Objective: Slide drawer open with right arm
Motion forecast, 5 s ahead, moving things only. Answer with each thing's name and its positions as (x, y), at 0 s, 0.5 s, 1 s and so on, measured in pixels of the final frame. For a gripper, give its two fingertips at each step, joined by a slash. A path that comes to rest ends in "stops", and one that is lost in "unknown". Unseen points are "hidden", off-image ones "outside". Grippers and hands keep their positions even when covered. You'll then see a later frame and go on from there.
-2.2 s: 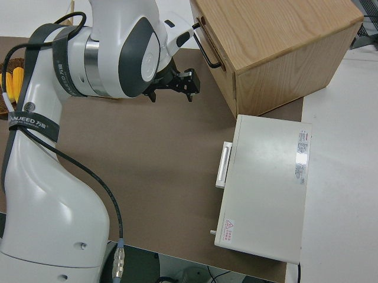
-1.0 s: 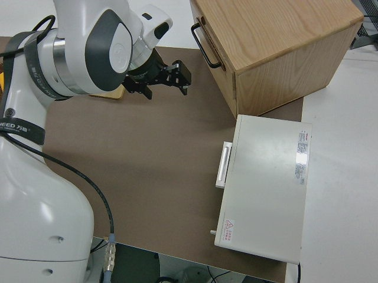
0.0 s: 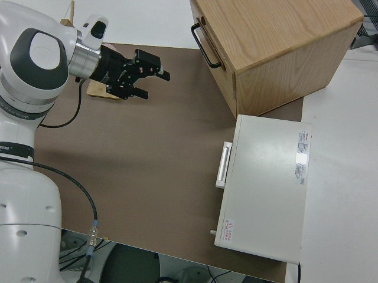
black two-finger gripper: (169, 78)/(147, 96) (163, 77)/(151, 97) (157, 76)/(155, 97) (155, 75)/(159, 97) (160, 73)/(164, 96) (165, 72)/(170, 94) (170, 69)/(175, 91) (182, 63)/(186, 85) (195, 58)/(198, 78) (202, 56)/(207, 72) (210, 54)/(216, 67)

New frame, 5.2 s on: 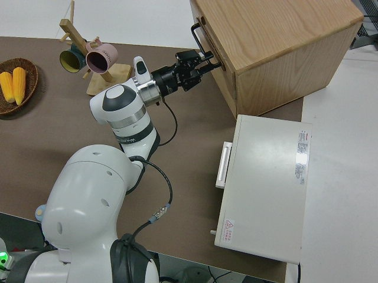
wooden drawer with black handle: (215, 48) (215, 48) (215, 48) (214, 49) (213, 49) (211, 50) (204, 53) (197, 56) (190, 58) (184, 60) (179, 62)
small green carton: hidden hidden hidden hidden hidden hidden (219, 57) (212, 60) (200, 64) (187, 68) (178, 72)
black two-finger gripper: (213, 54)/(219, 64) (212, 54)/(216, 62) (212, 54)/(214, 61) (210, 55)/(211, 60) (206, 56)/(207, 61) (203, 57)/(204, 62) (190, 61)/(191, 66) (175, 66)/(176, 70) (162, 70)/(163, 75) (149, 74)/(150, 79) (139, 78)/(141, 82)

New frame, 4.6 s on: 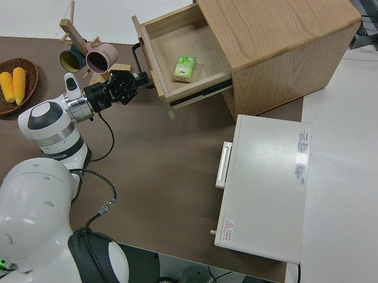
wooden drawer with black handle: (183, 61) (178, 62) (174, 64) stops
small green carton: (185, 69) (176, 72) (168, 75) (165, 77) stops
black two-finger gripper: (146, 75)/(147, 80) (138, 78)/(139, 83) (130, 82)/(131, 86) (122, 79)/(125, 88) (115, 73)/(120, 88) (109, 68)/(116, 88) (109, 68)/(116, 90) (110, 71)/(111, 92) (111, 74)/(106, 95) (114, 81)/(102, 99) (118, 90)/(97, 104)

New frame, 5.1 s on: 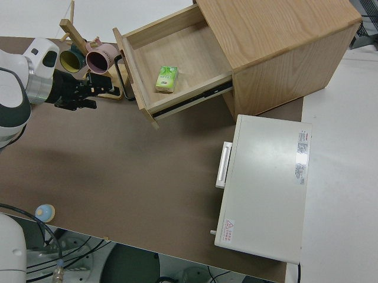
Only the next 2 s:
black two-finger gripper: (119, 92)/(96, 106) (136, 96)/(107, 106) (150, 100)/(118, 106) (161, 104)/(128, 107) (169, 107)/(135, 108)

